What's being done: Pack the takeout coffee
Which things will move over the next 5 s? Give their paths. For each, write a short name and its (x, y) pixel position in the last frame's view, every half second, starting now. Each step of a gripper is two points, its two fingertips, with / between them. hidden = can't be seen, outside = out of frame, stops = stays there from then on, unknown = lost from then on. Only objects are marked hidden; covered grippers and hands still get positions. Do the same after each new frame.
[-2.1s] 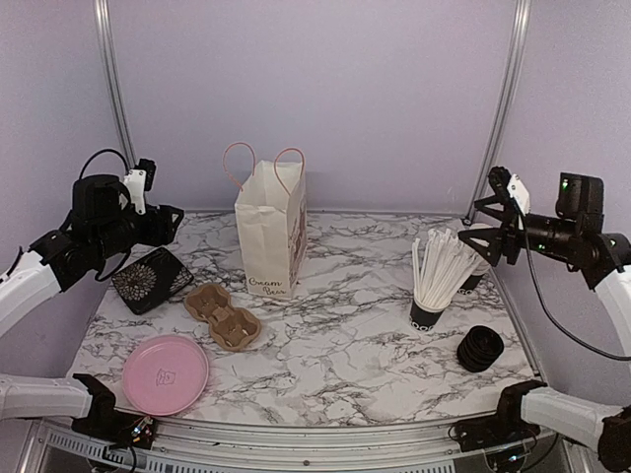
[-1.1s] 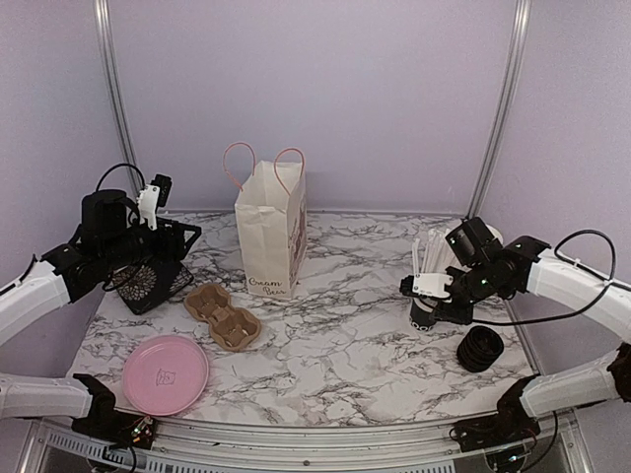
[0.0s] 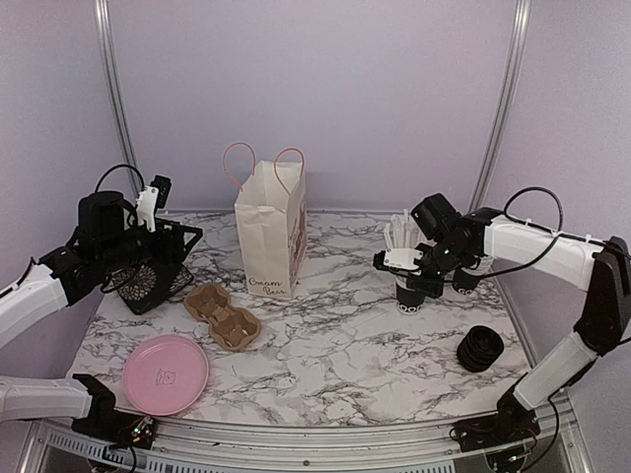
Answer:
black cup of white straws: (411, 262) (399, 243) (390, 226) stops
black paper coffee cup: (481, 246) (481, 246) (481, 246) (481, 246) (481, 246) (481, 246) (481, 246) (482, 245) (484, 238) (490, 219) (479, 210)
robot's right gripper: (410, 286)/(410, 286) (385, 246)/(385, 246) (381, 244)/(384, 237) (407, 213)/(410, 206) (481, 230)/(491, 222) (477, 240)/(487, 233) (474, 243)/(478, 241) (475, 241)/(477, 240) (478, 236)/(479, 236) (484, 217)/(484, 217) (482, 192)/(482, 192)

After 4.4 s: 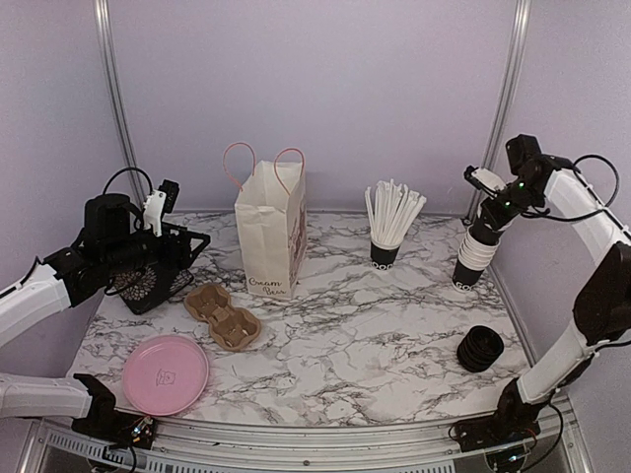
black paper coffee cup: (489, 223) (494, 199) (384, 282) (333, 320) (316, 334) stops
robot's right gripper: (482, 219)/(483, 219) (491, 192)/(491, 192) (385, 283)/(385, 282) (327, 334)/(327, 333) (320, 351)/(317, 340) (414, 304)/(414, 288) (467, 333)/(469, 316) (479, 346)/(482, 328) (480, 353)/(483, 336) (480, 359)/(482, 342) (481, 356)/(483, 344)

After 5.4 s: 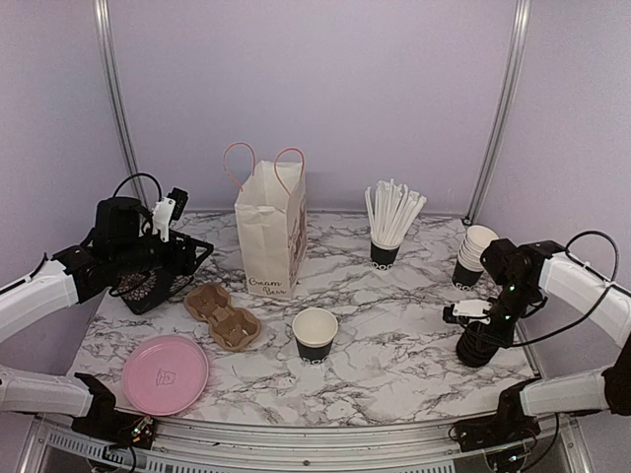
black plastic lid: (481, 338) (481, 338) (481, 338) (481, 337) (482, 324) (455, 258) (439, 226) (436, 232) (436, 234) (436, 235) (406, 252)
robot's left gripper: (189, 240)/(212, 248) (189, 240)/(212, 248) (190, 240)/(212, 248) (190, 240)/(212, 248) (191, 240)/(213, 248) (269, 219)/(292, 249) (362, 240)/(385, 284) (406, 223)/(428, 271) (418, 221)/(439, 265) (421, 222)/(439, 258) (397, 234)/(416, 266)
robot's right gripper: (480, 349)/(481, 345) (477, 345)/(479, 334) (481, 351)/(485, 337) (481, 350)/(483, 343) (481, 340)/(481, 338) (446, 265)/(446, 262) (450, 249)/(448, 247) (446, 256)/(444, 253) (445, 256)/(444, 254) (444, 258)/(442, 255) (442, 264)/(433, 241)

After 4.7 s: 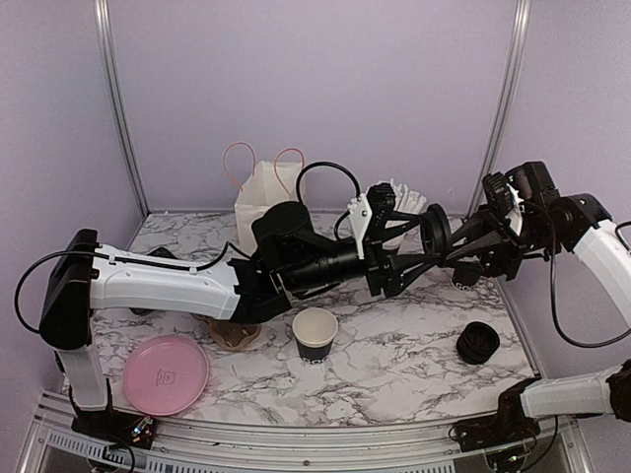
black plastic lid: (436, 236) (392, 260) (327, 282) (310, 310) (312, 317) (317, 318) (318, 320) (314, 323) stops
robot's left gripper: (421, 222)/(439, 258) (373, 245)/(393, 277) (310, 267)/(330, 293) (297, 293)/(315, 317) (301, 301)/(318, 325) (306, 303)/(323, 327) (305, 304)/(322, 329) (302, 308)/(318, 333) (306, 307)/(323, 332) (308, 307)/(324, 332) (301, 307)/(318, 332)
robot's right gripper: (446, 261)/(438, 251) (433, 272)/(429, 249) (412, 299)/(415, 280) (411, 305)/(414, 284) (410, 306)/(414, 284) (410, 308)/(413, 287) (409, 309)/(412, 288) (409, 310)/(412, 289) (409, 314)/(411, 293) stops

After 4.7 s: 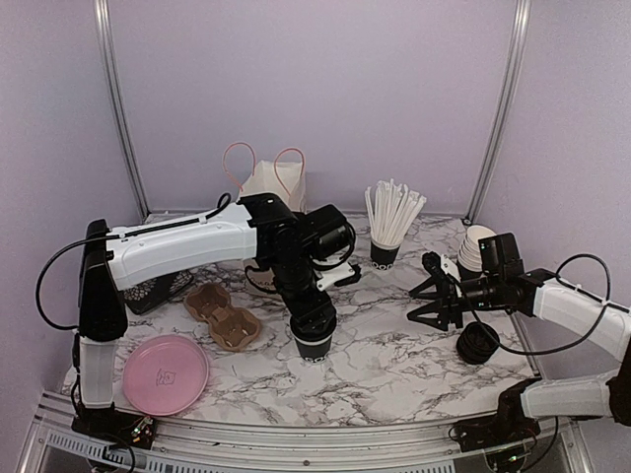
robot's left gripper: (304, 306)/(321, 332) (302, 304)/(319, 329) (305, 301)/(322, 327) (308, 307)/(325, 331) (314, 309)/(331, 334) (310, 301)/(334, 336) (280, 285)/(314, 305) (295, 293)/(323, 298) (303, 314)/(324, 318) stops
robot's right gripper: (409, 315)/(411, 295) (409, 315)/(411, 295) (409, 316)/(411, 295) (409, 316)/(410, 296) (408, 317)/(410, 296) (404, 299)/(406, 279) (370, 304)/(372, 300) (353, 321)/(355, 322) (345, 327)/(346, 328) stops

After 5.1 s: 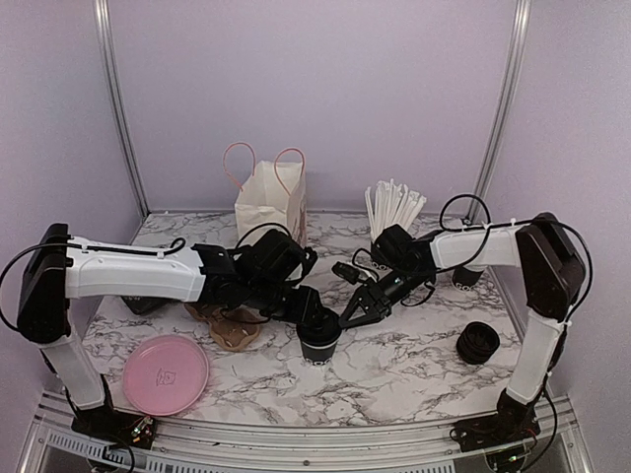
black paper coffee cup: (318, 338) (313, 342) (313, 349) (311, 354) (311, 355) (305, 349) (304, 348) (305, 347) (305, 343) (303, 338) (302, 335)
black plastic lid: (319, 325) (313, 329) (313, 336) (312, 341) (311, 342) (305, 336) (304, 335) (306, 334) (305, 329) (303, 325) (301, 322)
robot's left gripper: (305, 316)/(322, 319) (296, 319)/(313, 321) (293, 321)/(310, 322) (281, 318)/(310, 322) (263, 312)/(291, 317) (251, 318)/(279, 324) (264, 317)/(292, 323) (278, 324)/(299, 328) (281, 325)/(299, 327) (283, 326)/(299, 328) (273, 315)/(300, 322)
robot's right gripper: (340, 326)/(342, 328) (332, 327)/(334, 328) (326, 321)/(328, 320) (346, 330)/(348, 319) (347, 380)/(342, 370) (334, 320)/(334, 314) (339, 356)/(338, 346) (328, 357)/(329, 355) (327, 347)/(330, 349) (325, 342)/(329, 343) (332, 323)/(339, 315)

